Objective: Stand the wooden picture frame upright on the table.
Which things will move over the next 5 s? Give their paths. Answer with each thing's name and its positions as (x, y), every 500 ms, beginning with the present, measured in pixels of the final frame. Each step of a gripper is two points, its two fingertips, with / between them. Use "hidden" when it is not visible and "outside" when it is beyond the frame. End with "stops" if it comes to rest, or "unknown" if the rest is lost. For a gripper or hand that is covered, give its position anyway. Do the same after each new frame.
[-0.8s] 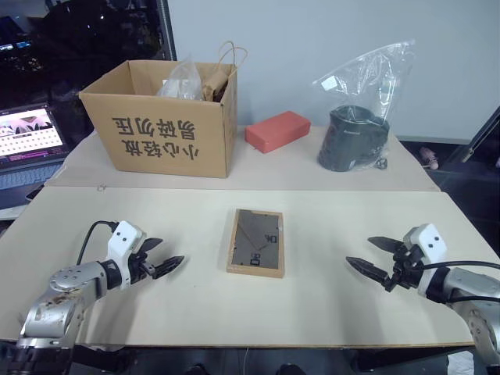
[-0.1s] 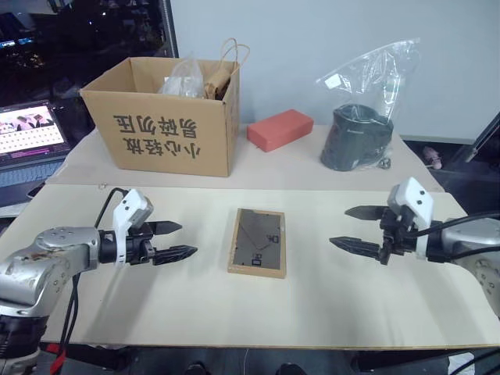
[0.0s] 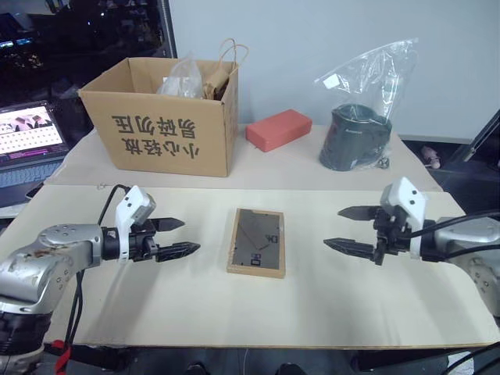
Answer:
wooden picture frame: (257, 242) (255, 255) (253, 268) (252, 279) (252, 279) (260, 278) (263, 260) (264, 238) (253, 228) (248, 236) (250, 245)
left gripper: (186, 223)/(201, 246) (198, 239)/(207, 255) (209, 255)/(214, 264) (214, 263)/(215, 266) (200, 248)/(202, 250) (238, 280)/(242, 279) (253, 272)/(257, 269) (259, 251)/(263, 247) (248, 243)/(251, 239) (241, 252)/(245, 249) (243, 259)/(247, 256)
right gripper: (337, 213)/(323, 241) (316, 230)/(306, 249) (294, 247)/(289, 257) (280, 261)/(280, 264) (303, 273)/(303, 276) (298, 283)/(298, 286) (297, 278)/(297, 281) (298, 269)/(298, 272) (293, 227)/(290, 240) (273, 211)/(267, 230) (262, 226)/(254, 252)

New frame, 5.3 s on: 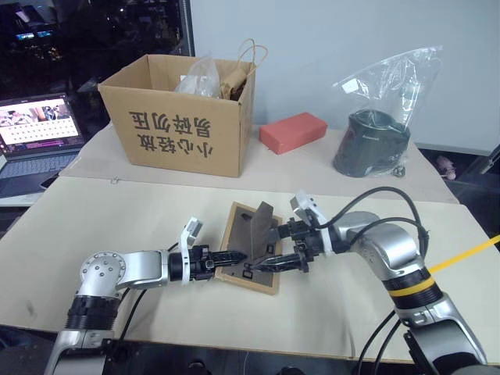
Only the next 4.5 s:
wooden picture frame: (252, 247) (250, 239) (240, 236) (247, 247) (246, 253) (262, 222) (289, 192) (307, 182) (301, 191) (297, 196)
left gripper: (244, 259)/(248, 256) (241, 251)/(245, 248) (230, 245)/(234, 242) (236, 255)/(241, 252) (239, 257)/(243, 254) (212, 232)/(216, 230) (189, 206)/(202, 211) (183, 192)/(206, 209) (183, 192)/(206, 211) (187, 193)/(209, 212)
right gripper: (262, 236)/(251, 267) (259, 226)/(255, 259) (299, 193)/(287, 228) (280, 209)/(273, 239) (272, 224)/(273, 244) (280, 205)/(282, 223) (293, 196)/(291, 207) (299, 204)/(295, 206) (292, 216)/(287, 219) (284, 229)/(279, 232)

